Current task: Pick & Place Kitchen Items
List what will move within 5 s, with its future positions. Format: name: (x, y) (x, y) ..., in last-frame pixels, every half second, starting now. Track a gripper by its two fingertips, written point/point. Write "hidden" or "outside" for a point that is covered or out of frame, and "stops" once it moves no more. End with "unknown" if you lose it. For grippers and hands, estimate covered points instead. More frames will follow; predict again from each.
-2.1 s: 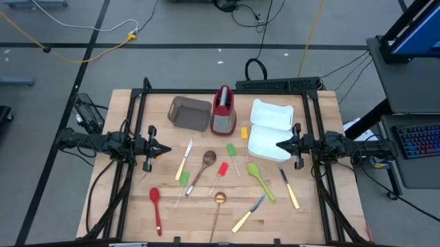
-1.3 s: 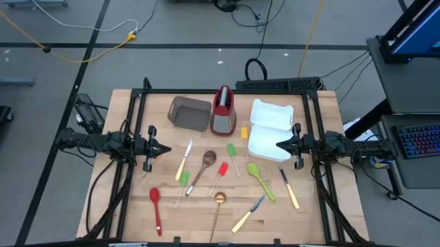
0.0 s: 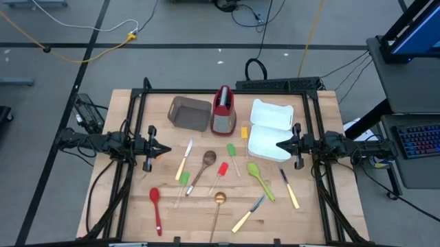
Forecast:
robot's left gripper: (171, 149)/(171, 150) (171, 149)/(171, 150) (171, 147)/(171, 148) (171, 139)/(171, 140) (170, 132)/(170, 133) (168, 129)/(168, 130) (164, 122)/(166, 128) (166, 120)/(168, 125) (167, 130)/(170, 135) (159, 139)/(166, 144) (158, 149)/(165, 154)
robot's right gripper: (276, 146)/(276, 145) (276, 146)/(276, 145) (276, 146)/(276, 146) (276, 146)/(276, 145) (276, 146)/(276, 145) (279, 142)/(279, 142) (283, 134)/(283, 133) (273, 135)/(274, 128) (237, 140)/(238, 133) (233, 143)/(234, 136) (233, 143)/(234, 136)

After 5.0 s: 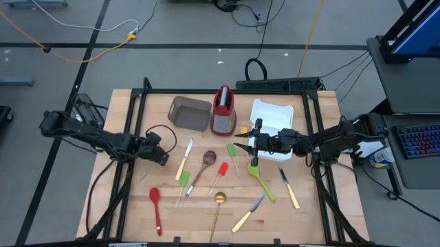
orange spatula: (153, 162) (153, 160) (152, 158) (160, 146) (172, 119) (181, 110) (188, 113) hidden hidden hidden (185, 115)
gray plastic bin: (190, 113) (190, 113) (190, 113) (190, 113) (190, 113) (190, 113) (186, 113) (181, 111) stops
robot's left gripper: (158, 149)/(165, 154) (157, 150)/(163, 155) (159, 152)/(161, 153) (173, 140)/(174, 141) (185, 112)/(185, 113) (194, 102)/(194, 104) (195, 108)/(196, 109) (195, 114)/(195, 116) (195, 110)/(195, 115) (193, 103)/(194, 109) (186, 111)/(190, 117)

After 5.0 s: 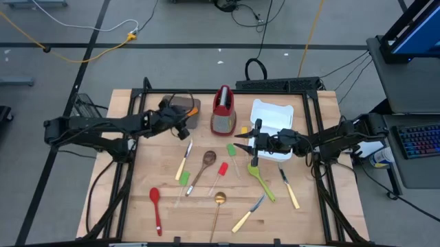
green spatula: (181, 187) (181, 187) (181, 187) (181, 187) (181, 187) (181, 187) (181, 187) (181, 186) (182, 184) (183, 175) (184, 165)
robot's left gripper: (186, 111)/(190, 117) (192, 135)/(194, 140) (192, 146)/(194, 151) (191, 158)/(193, 163) (188, 171)/(191, 176) (184, 178)/(187, 183) (182, 176)/(185, 181) (180, 176)/(186, 183) (181, 175)/(185, 180) (183, 175)/(183, 176) (190, 168)/(190, 168)

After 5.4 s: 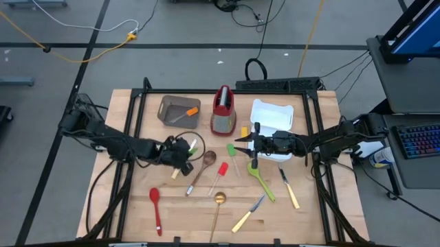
green spatula: (185, 158) (184, 138) (182, 119) (182, 114) (181, 113) hidden hidden hidden hidden (184, 114) (184, 115)
robot's left gripper: (192, 153)/(192, 153) (190, 128)/(190, 128) (189, 109)/(189, 110) (189, 104)/(190, 105) (186, 107)/(186, 108) (187, 108)/(187, 110) (186, 106)/(189, 111) (191, 104)/(194, 109) (195, 100)/(199, 106) (198, 109)/(202, 116) (201, 131)/(204, 137)

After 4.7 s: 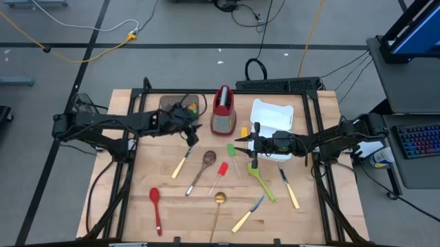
red spatula: (219, 177) (219, 177) (219, 177) (219, 177) (218, 177) (218, 178) (217, 178) (215, 173) (214, 169) (212, 163) (212, 159)
robot's left gripper: (199, 119)/(202, 125) (202, 135)/(205, 141) (206, 142)/(209, 148) (202, 151)/(204, 157) (195, 147)/(196, 154) (188, 143)/(190, 150) (189, 143)/(191, 150) (188, 142)/(191, 149) (187, 142)/(190, 150) (191, 152)/(192, 159) (199, 158)/(200, 165)
robot's right gripper: (234, 147)/(234, 140) (235, 150)/(236, 144) (236, 161)/(236, 155) (235, 181)/(232, 172) (223, 184)/(218, 173) (222, 179)/(216, 170) (225, 174)/(220, 165) (228, 171)/(226, 168) (224, 170)/(223, 169) (222, 163)/(221, 162) (220, 160)/(220, 158)

